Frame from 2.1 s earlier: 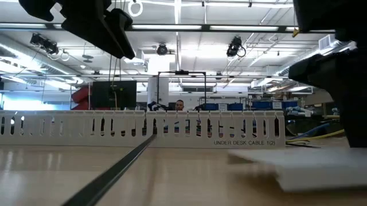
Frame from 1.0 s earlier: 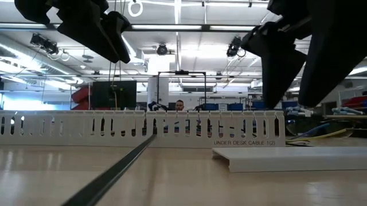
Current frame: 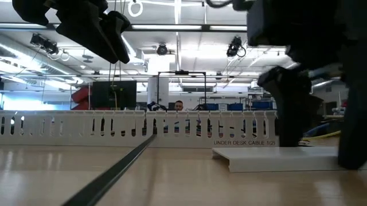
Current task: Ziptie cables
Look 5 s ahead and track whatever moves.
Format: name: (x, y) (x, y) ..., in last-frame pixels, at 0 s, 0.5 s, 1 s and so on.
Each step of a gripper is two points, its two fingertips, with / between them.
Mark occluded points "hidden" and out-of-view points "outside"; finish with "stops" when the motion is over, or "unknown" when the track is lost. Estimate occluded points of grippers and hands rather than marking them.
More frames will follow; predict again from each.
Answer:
white plastic duct cover: (296, 158) (295, 158) (293, 158) (292, 157) (291, 158) (291, 158) (291, 158) (291, 158) (289, 155) (287, 151) (286, 147)
robot's left gripper: (128, 62)/(117, 61) (128, 62)/(117, 61) (128, 62)/(117, 61) (128, 62)/(117, 61) (128, 62)/(117, 61) (128, 62)/(117, 61) (127, 63)/(115, 61) (116, 92)/(100, 90) (109, 128)/(91, 130) (111, 131)/(94, 134) (108, 133)/(91, 136)
robot's right gripper: (351, 168)/(287, 154) (343, 174)/(292, 160) (341, 166)/(293, 156) (338, 164)/(292, 155) (326, 147)/(295, 143) (321, 146)/(277, 138) (327, 150)/(280, 141) (334, 162)/(286, 149) (316, 158)/(278, 146) (329, 167)/(287, 154) (317, 158)/(290, 151)

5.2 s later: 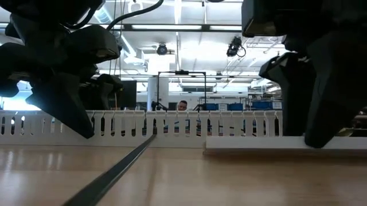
white plastic duct cover: (286, 145) (291, 153) (291, 153) (291, 153) (290, 153) (287, 152) (280, 154) stops
robot's right gripper: (312, 147)/(290, 143) (311, 149)/(299, 146) (319, 136)/(292, 133) (351, 158)/(302, 145) (345, 166)/(303, 152) (337, 166)/(311, 157) (319, 134)/(302, 134) (321, 129)/(311, 129) (307, 134)/(286, 133) (316, 150)/(289, 146) (328, 151)/(300, 148)

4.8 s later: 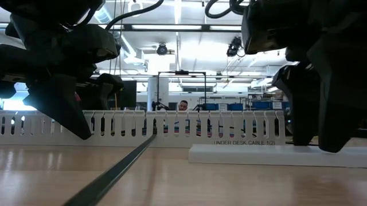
white plastic duct cover: (280, 156) (280, 156) (280, 156) (280, 156) (277, 152) (275, 152) (275, 154) (274, 153) (271, 152) (266, 152) (265, 152)
robot's right gripper: (326, 151)/(299, 148) (329, 164)/(301, 159) (341, 170)/(306, 160) (340, 172)/(298, 157) (326, 160)/(294, 150) (316, 158)/(285, 147) (316, 166)/(280, 150) (308, 165)/(283, 154) (302, 162)/(286, 155) (278, 126)/(277, 126) (275, 119)/(275, 119)

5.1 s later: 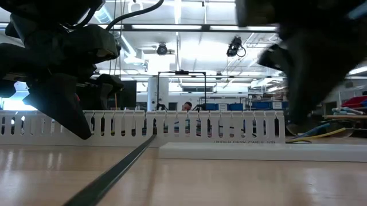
white plastic duct cover: (265, 152) (265, 152) (265, 152) (265, 152) (265, 152) (261, 152) (206, 152) (193, 153) stops
white slotted cable duct: (143, 129) (143, 129) (143, 129) (143, 129) (142, 129) (142, 129) (142, 129) (138, 128) (133, 128) stops
black zip tie: (111, 176) (111, 176) (111, 176) (110, 176) (124, 176) (126, 176) (130, 176) (114, 168) (82, 167) (75, 167) (75, 167)
bundle of coloured cables: (204, 129) (204, 129) (204, 129) (204, 129) (202, 129) (202, 129) (203, 130) (197, 130) (190, 131) stops
robot's left gripper: (106, 134)/(88, 137) (106, 134)/(87, 138) (107, 134)/(88, 138) (102, 137)/(82, 141) (93, 142)/(72, 147) (93, 142)/(73, 146) (93, 142)/(73, 146) (75, 145)/(52, 146) (67, 140)/(52, 141) (72, 135)/(49, 136) (90, 84)/(64, 77)
robot's right gripper: (294, 125)/(294, 125) outside outside outside outside outside outside outside outside outside outside

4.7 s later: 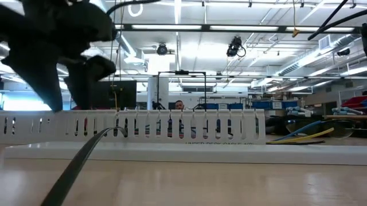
white slotted cable duct: (132, 128) (132, 128) (132, 128) (127, 127) (120, 125) (115, 124) (115, 124) (116, 123) (117, 124) (119, 126) (123, 127)
black zip tie: (75, 167) (75, 167) (74, 167) (67, 157) (60, 145) (54, 136) (54, 137) (50, 141) (62, 152) (105, 153) (140, 132)
bundle of coloured cables: (189, 132) (189, 132) (189, 132) (179, 132) (167, 133) (158, 134) (158, 134) (158, 133) (157, 131) (157, 130) (158, 129)
robot's left gripper: (85, 113)/(60, 111) (73, 52)/(46, 32) (36, 83)/(11, 54) (39, 117)/(46, 88) (40, 95)/(39, 58) (74, 33)/(37, 19) (66, 104)/(42, 119) (88, 104)/(76, 119) (92, 116)/(92, 116) (109, 127)/(109, 127) (117, 119)/(112, 125)
robot's right gripper: outside outside outside outside outside outside outside outside (364, 115)/(364, 116) outside outside

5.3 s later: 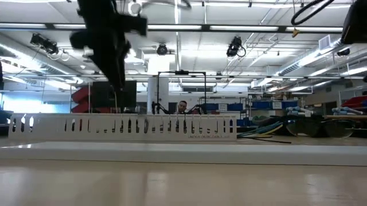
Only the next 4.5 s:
white plastic duct cover: (189, 153) (189, 153) (189, 153) (189, 153) (189, 153) (189, 154) (189, 156) (188, 156) (186, 137) (183, 110)
black zip tie: (144, 120) (144, 119) (144, 118) (143, 117) (144, 119) (144, 121) (144, 121) (144, 122) (144, 122) (143, 102)
robot's left gripper: (123, 86)/(119, 89) (92, 18)/outside (50, 80)/(54, 48) (24, 106)/(32, 77) (14, 125)/(21, 100) (4, 143)/(11, 118) outside/(4, 126) (1, 151)/(4, 124) outside/(2, 127) outside
robot's right gripper: outside outside outside outside outside outside outside outside outside (343, 63)/(345, 79)

